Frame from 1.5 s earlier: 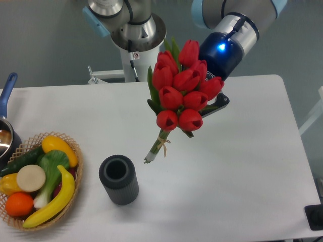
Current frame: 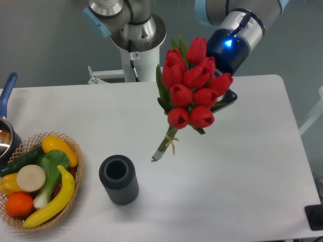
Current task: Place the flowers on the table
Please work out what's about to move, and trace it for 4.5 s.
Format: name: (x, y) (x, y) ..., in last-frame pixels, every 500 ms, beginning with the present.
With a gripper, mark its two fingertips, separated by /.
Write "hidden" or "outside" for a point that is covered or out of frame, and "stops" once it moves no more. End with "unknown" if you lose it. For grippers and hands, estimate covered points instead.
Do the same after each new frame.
red tulip bouquet: (190, 92) (206, 105) (222, 119) (227, 130) (218, 140) (198, 156) (194, 161) (194, 163) (192, 168) (191, 169)
gripper: (182, 124)/(166, 113) (218, 132)/(201, 124) (231, 137)/(216, 133) (241, 126)/(227, 125) (231, 134)/(218, 132) (209, 151)/(198, 147) (206, 155)/(196, 152) (204, 158)/(194, 155) (215, 159)/(190, 151) (247, 147)/(218, 141)

